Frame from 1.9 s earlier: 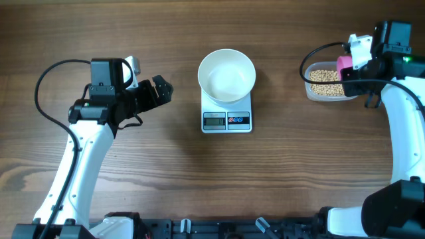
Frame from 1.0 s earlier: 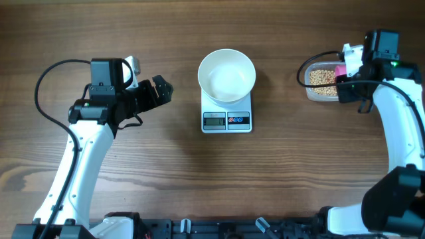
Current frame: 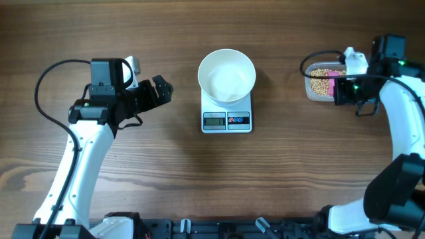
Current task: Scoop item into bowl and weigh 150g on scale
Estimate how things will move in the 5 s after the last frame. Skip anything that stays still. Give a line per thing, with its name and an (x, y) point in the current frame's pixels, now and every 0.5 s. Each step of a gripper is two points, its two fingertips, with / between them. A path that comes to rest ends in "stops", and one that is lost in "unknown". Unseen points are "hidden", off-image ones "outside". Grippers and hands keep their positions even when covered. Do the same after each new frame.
pink plastic scoop: (335, 82) (334, 84) (333, 84) (331, 83) (332, 82) (334, 81) (341, 79) (347, 76) (346, 72) (324, 64) (288, 56)
robot's right gripper: (335, 96)/(335, 96) (337, 96)/(337, 96) (338, 95)/(338, 95) (333, 100)/(333, 100) (340, 100)/(340, 100) (345, 97)/(345, 97) (355, 97)/(355, 97) (366, 99)/(366, 99) (364, 94)/(364, 94) (342, 88)/(342, 89) (305, 81)/(305, 81)

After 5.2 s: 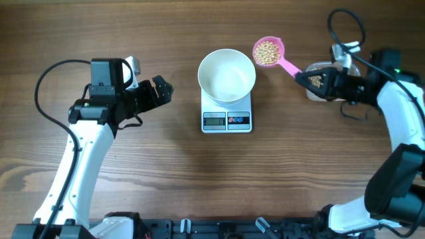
pink plastic scoop: (272, 54) (240, 57) (237, 56) (237, 54) (232, 63) (231, 63) (230, 62) (231, 62) (308, 57) (332, 62) (342, 69)
robot's right gripper: (295, 77)/(295, 77) (261, 71)/(261, 71) (255, 73)/(255, 73) (251, 73)/(251, 73) (246, 80)/(247, 80) (252, 83)/(252, 83) (248, 81)/(248, 80) (249, 81)/(249, 81) (316, 68)/(317, 68) (356, 79)/(357, 79) (358, 85)/(358, 85)

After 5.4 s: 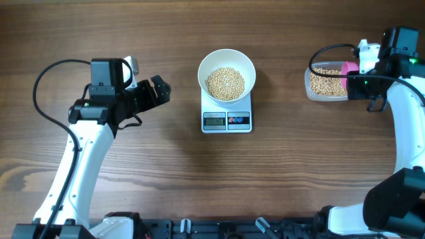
pink plastic scoop: (350, 75) (348, 78) (346, 80) (341, 80) (334, 81) (331, 83) (329, 84) (328, 84) (327, 84) (329, 84) (333, 83)
robot's right gripper: (356, 89)/(356, 89) (352, 94)/(352, 94) (350, 93)/(350, 93) (340, 94)/(340, 94) (333, 96)/(334, 96) (325, 102)/(326, 102) (327, 100)/(328, 100) (333, 98)/(333, 98) (329, 99)/(329, 99) (335, 99)/(335, 99) (340, 99)/(340, 99)

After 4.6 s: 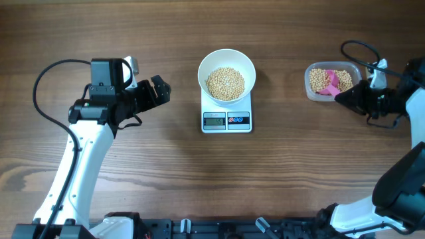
pink plastic scoop: (329, 84) (334, 83) (339, 82) (345, 78) (351, 72) (339, 64) (318, 53) (282, 55) (245, 61) (230, 61) (233, 57)
robot's right gripper: (337, 98)/(337, 99) (343, 98)/(343, 98) (351, 100)/(351, 100) (362, 100)/(362, 101) (364, 96)/(364, 96) (365, 90)/(365, 90) (340, 78)/(340, 78) (301, 80)/(301, 80) (261, 77)/(261, 77) (253, 78)/(253, 78) (249, 77)/(249, 77)

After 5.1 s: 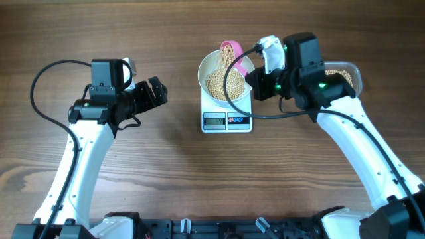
pink plastic scoop: (233, 56) (232, 59) (231, 62) (230, 62) (253, 48) (332, 34) (355, 58) (349, 66) (354, 73) (345, 73) (337, 74)
robot's right gripper: (248, 78)/(248, 78) (252, 85)/(253, 84) (253, 85)/(253, 84) (246, 79)/(247, 79) (253, 72)/(253, 72) (354, 70)/(355, 70) (358, 82)/(358, 82) (354, 86)/(355, 86) (360, 91)/(360, 91) (345, 94)/(346, 94) (342, 95)/(342, 95)

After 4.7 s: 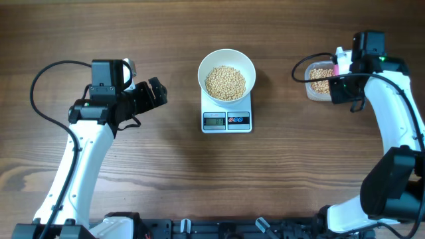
pink plastic scoop: (339, 73) (336, 75) (330, 78) (326, 82) (327, 84) (330, 81) (341, 80) (349, 78) (349, 75) (348, 73) (348, 71)
robot's right gripper: (342, 94)/(343, 94) (337, 97)/(337, 97) (324, 98)/(324, 98) (324, 99)/(324, 99) (332, 98)/(333, 98) (338, 96)/(338, 96) (353, 98)/(353, 98) (361, 99)/(361, 99) (362, 98)/(362, 98) stops

